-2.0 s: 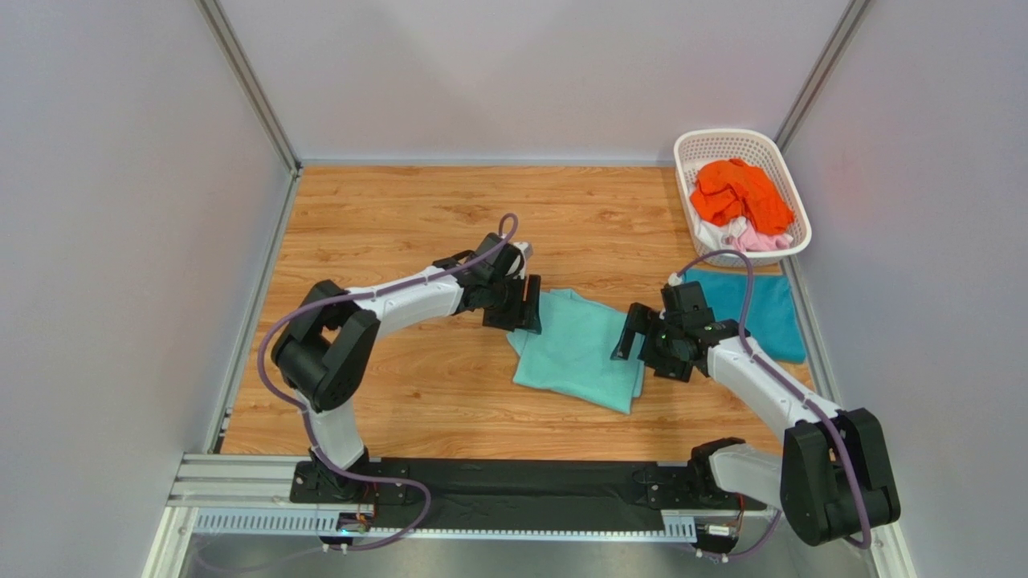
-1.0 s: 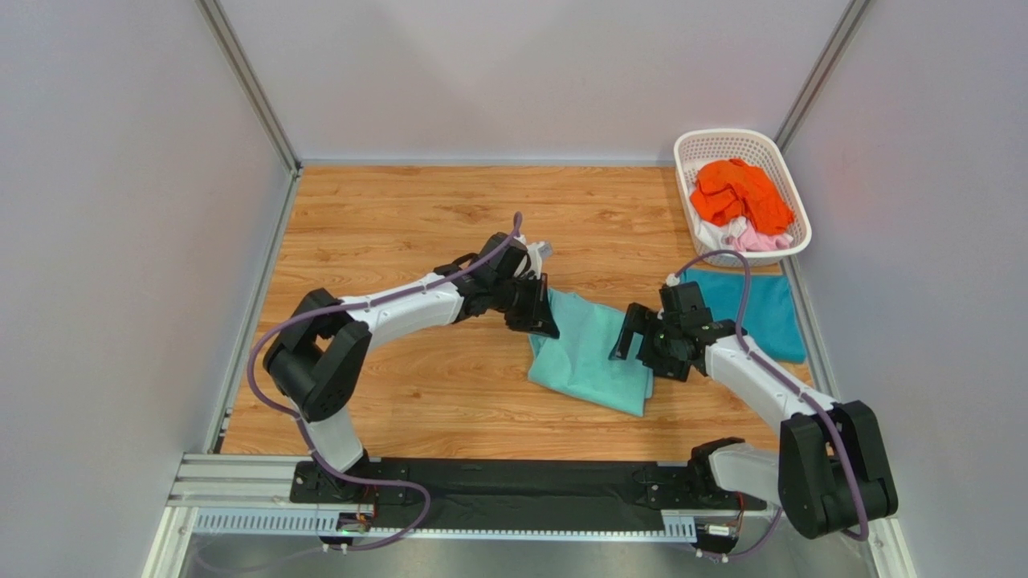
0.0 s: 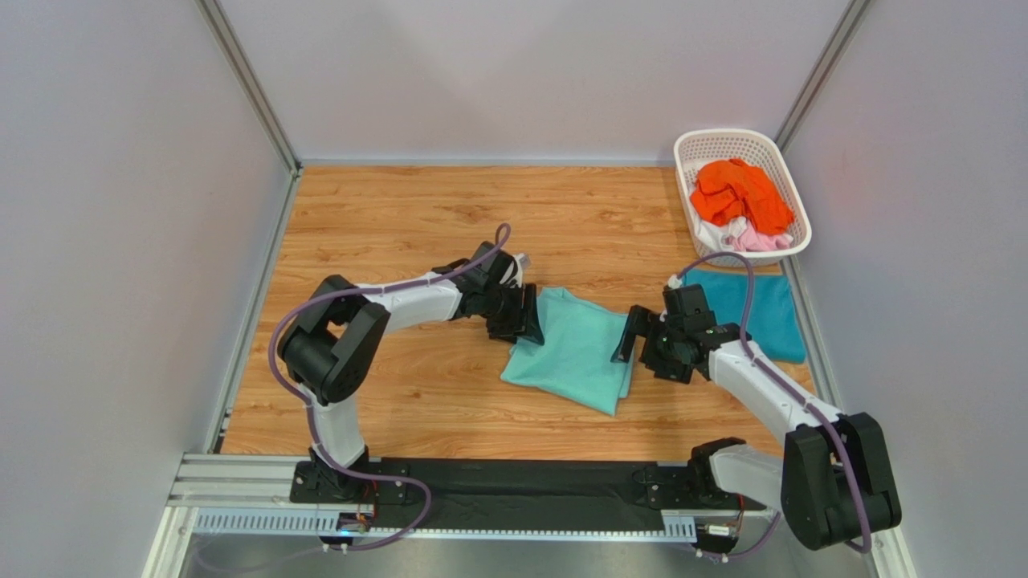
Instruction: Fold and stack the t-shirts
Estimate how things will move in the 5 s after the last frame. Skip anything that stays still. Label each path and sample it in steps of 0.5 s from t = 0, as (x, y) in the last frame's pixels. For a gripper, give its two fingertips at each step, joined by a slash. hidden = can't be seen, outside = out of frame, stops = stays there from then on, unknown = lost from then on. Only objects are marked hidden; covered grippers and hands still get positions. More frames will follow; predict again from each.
mint green t-shirt: (570, 350) (569, 350) (565, 349) (563, 349) (552, 346) (571, 346) (637, 334) (707, 314) (738, 312) (761, 310) (761, 311)
robot's left gripper: (524, 342)/(544, 341) (502, 326)/(540, 327) (525, 346)/(561, 350) (527, 348)/(560, 350) (478, 326)/(516, 332) (426, 352)/(469, 353) stops
robot's right gripper: (614, 358)/(654, 373) (607, 358)/(646, 372) (605, 355)/(643, 372) (598, 353)/(635, 368) (589, 344)/(608, 350) (602, 342)/(602, 342) (685, 318)/(685, 318) (750, 286)/(750, 286) (796, 292)/(796, 292) (822, 305)/(822, 305) (800, 280)/(839, 306)

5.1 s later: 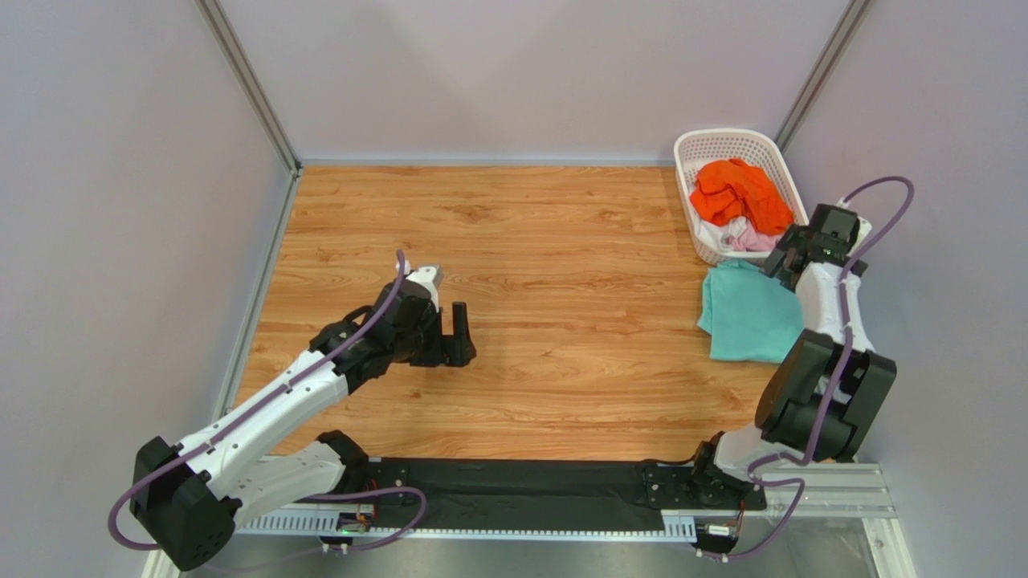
mint green t-shirt: (760, 311) (755, 313) (736, 308) (684, 325) (683, 326) (683, 326) (683, 326) (678, 320) (683, 306) (692, 304) (690, 326)
folded blue t-shirt: hidden hidden (757, 315) (714, 341) stops
robot's left gripper: (432, 351)/(474, 352) (433, 351)/(475, 353) (433, 352)/(475, 353) (432, 351)/(474, 353) (440, 350)/(481, 352) (445, 347)/(488, 346) (437, 352)/(480, 350) (424, 348)/(469, 346) (415, 342)/(460, 340) stops
robot's right gripper: (778, 276)/(818, 300) (733, 315)/(771, 337) (693, 310)/(730, 328) (651, 320)/(692, 338) (715, 329)/(753, 362) (716, 336)/(748, 364) (713, 337)/(739, 359) (722, 340)/(722, 340) (719, 298)/(719, 298) (725, 284)/(725, 284) (726, 343)/(727, 344)

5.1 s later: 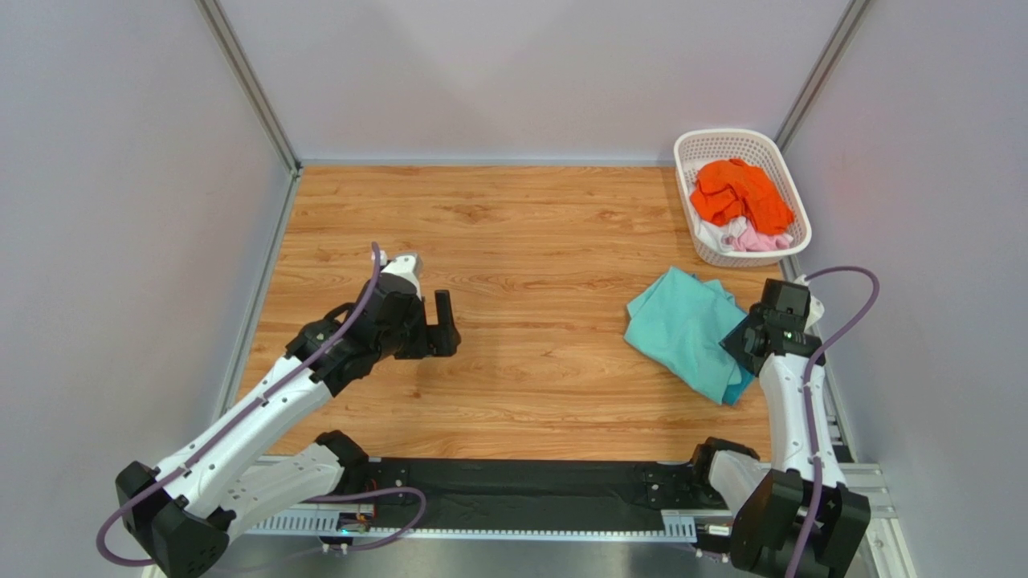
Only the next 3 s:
mint green t-shirt: (689, 332) (689, 332) (692, 333) (701, 327) (713, 315) stops
robot's right gripper: (728, 346)/(738, 356) (737, 315)/(776, 351) (710, 316)/(744, 350) (717, 321)/(752, 350) (724, 296)/(767, 316) (644, 293)/(688, 299) (602, 301)/(643, 303)

